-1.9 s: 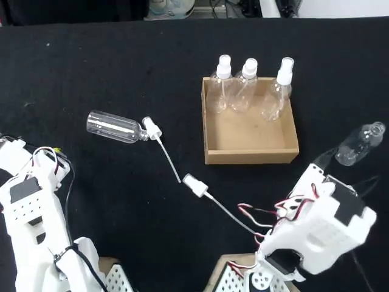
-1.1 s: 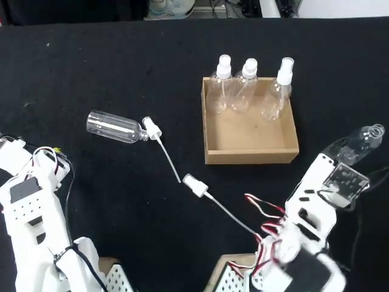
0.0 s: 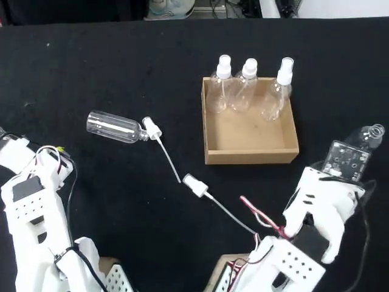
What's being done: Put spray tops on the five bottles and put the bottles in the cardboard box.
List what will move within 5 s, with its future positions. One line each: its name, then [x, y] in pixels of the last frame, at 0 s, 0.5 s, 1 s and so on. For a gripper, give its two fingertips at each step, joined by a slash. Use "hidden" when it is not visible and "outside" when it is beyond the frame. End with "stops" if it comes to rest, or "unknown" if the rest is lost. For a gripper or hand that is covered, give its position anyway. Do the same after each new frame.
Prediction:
clear plastic bottle: [360, 145] [360, 145] [360, 145] [360, 145] hidden hidden [363, 139] [369, 138] [368, 141] [356, 139] [353, 139]
left gripper: [57, 170]/[49, 176] [60, 170]/[52, 175] [60, 170]/[52, 175] [60, 170]/[52, 175] [60, 170]/[52, 175] [60, 170]/[52, 175] [63, 169]/[55, 174] [81, 164]/[72, 168] [108, 166]/[96, 168] [131, 173]/[116, 172] [169, 179]/[152, 180]
right gripper: [328, 161]/[375, 182] [337, 148]/[387, 170] [345, 138]/[388, 159] [352, 130]/[388, 153] [355, 126]/[388, 150] [354, 125]/[385, 146] [354, 122]/[379, 136] [357, 128]/[382, 139] [353, 133]/[379, 141] [340, 130]/[369, 139] [338, 130]/[366, 139]

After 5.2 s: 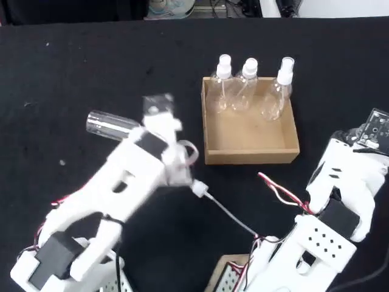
clear plastic bottle: [354, 139] [357, 144] [357, 144] [357, 144] [338, 137] [232, 141] [160, 160] [150, 169] stops
white spray top with tube: [214, 200] [213, 203] [202, 211] [198, 212] [142, 192] [92, 159] [78, 117] [93, 85] [115, 88] [124, 97] [127, 99]
left gripper: [188, 181]/[170, 184] [207, 183]/[186, 190] [205, 183]/[193, 186] [202, 184]/[191, 187] [150, 162]/[138, 164] [86, 129]/[75, 135] [67, 85]/[55, 95] [86, 47]/[69, 57] [115, 50]/[96, 57] [129, 60]/[109, 64] [129, 61]/[109, 67]
right gripper: [339, 131]/[367, 139] [345, 136]/[371, 145] [345, 136]/[371, 145] [345, 136]/[371, 145] [324, 131]/[353, 135] [216, 140]/[244, 133] [143, 164]/[169, 145] [132, 175]/[159, 153] stops

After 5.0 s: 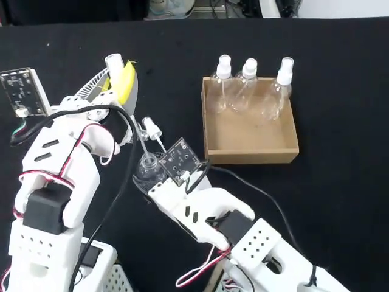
white spray top with tube: [127, 99] [126, 102] [125, 105] [126, 102] [132, 122] [136, 139] [146, 151] [150, 158] [151, 158] [150, 158] [149, 161]
left gripper: [129, 61]/[109, 67] [129, 65]/[109, 70] [128, 68]/[107, 73] [126, 63]/[106, 69] [133, 89]/[113, 94] [141, 112]/[120, 116] [150, 122]/[124, 126] [136, 118]/[100, 126] [150, 136]/[113, 139] [145, 136]/[106, 138] [118, 133]/[80, 143]

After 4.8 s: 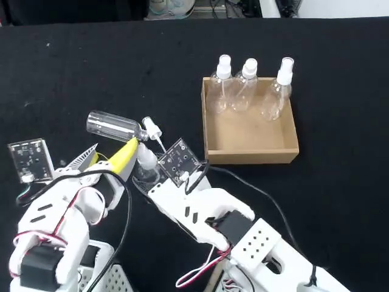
clear plastic bottle: [150, 170] [155, 170] [224, 113] [229, 112] [229, 113] [227, 116] [226, 119] stops
white spray top with tube: [148, 161] [152, 161] [227, 99] [231, 98] [232, 98] [230, 102] [228, 104] stops
left gripper: [136, 137]/[98, 144] [92, 127]/[52, 142] [79, 137]/[74, 145] [81, 141]/[76, 147] [82, 142]/[77, 148] [82, 142]/[77, 148] [82, 142]/[77, 148] [82, 142]/[77, 148] [82, 142]/[77, 148] [82, 142]/[77, 148] [73, 144]/[69, 150]
right gripper: [132, 176]/[159, 155] [139, 177]/[165, 158] [204, 103]/[239, 99] [212, 100]/[243, 99] [215, 97]/[244, 100] [213, 102]/[242, 105] [211, 106]/[243, 107] [211, 106]/[249, 106] [213, 104]/[255, 103] [218, 114]/[260, 110] [197, 124]/[233, 115]

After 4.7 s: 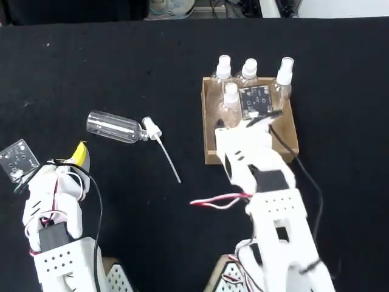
clear plastic bottle: [116, 127] [116, 127] [116, 127] [116, 130] [115, 136] [119, 146] [134, 165] [134, 171] [138, 171] [172, 167] [260, 169]
left gripper: [82, 142]/[77, 148] [68, 145]/[63, 151] [54, 148]/[50, 155] [44, 150]/[40, 157] [41, 151]/[37, 158] stops
right gripper: [219, 119]/[261, 114] [181, 128]/[215, 116] [143, 136]/[168, 118] [119, 143]/[137, 122] [115, 147]/[131, 129] [115, 155]/[130, 138] [130, 175]/[144, 158] [129, 181]/[142, 164] [133, 180]/[147, 163] [166, 177]/[182, 161] [252, 178]/[270, 164]

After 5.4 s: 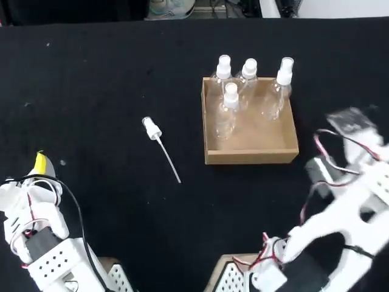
clear plastic bottle: [331, 186] [333, 189] [335, 191] [335, 193] [331, 193] [322, 187] [326, 195] [323, 193] [320, 196] [333, 197] [344, 198]
right gripper: [322, 192]/[342, 181] [328, 189]/[351, 185] [335, 187]/[361, 188] [338, 185]/[366, 192] [327, 184]/[354, 198] [335, 169]/[346, 189] [342, 169]/[359, 184] [332, 179]/[338, 203] [328, 184]/[329, 207] [336, 185]/[335, 207] [342, 185]/[340, 207]

